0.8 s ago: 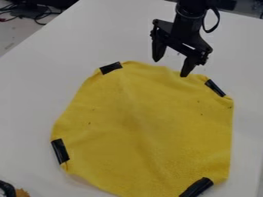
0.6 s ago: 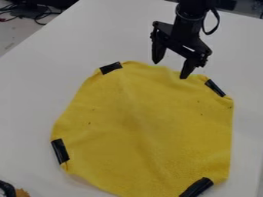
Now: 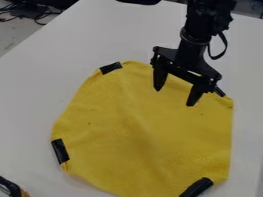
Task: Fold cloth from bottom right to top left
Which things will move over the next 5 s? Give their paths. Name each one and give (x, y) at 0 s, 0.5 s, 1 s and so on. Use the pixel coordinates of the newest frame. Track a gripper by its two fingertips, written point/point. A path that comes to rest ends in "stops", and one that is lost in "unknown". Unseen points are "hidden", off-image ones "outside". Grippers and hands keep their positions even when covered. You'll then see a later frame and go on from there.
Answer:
yellow cloth with black taped corners: (145, 129) (145, 129) (145, 129) (145, 129) (145, 129) (145, 129) (141, 124) (131, 114) (128, 108) (126, 107) (125, 106)
black robot gripper: (158, 90)/(189, 106) (187, 151)/(229, 164) (203, 192)/(251, 195) (197, 194)/(241, 195) (191, 195)/(230, 195) (189, 193)/(212, 194) (182, 167)/(191, 170) (158, 116)/(165, 117) (127, 85)/(134, 87) (118, 72)/(131, 79) (108, 60)/(128, 70)

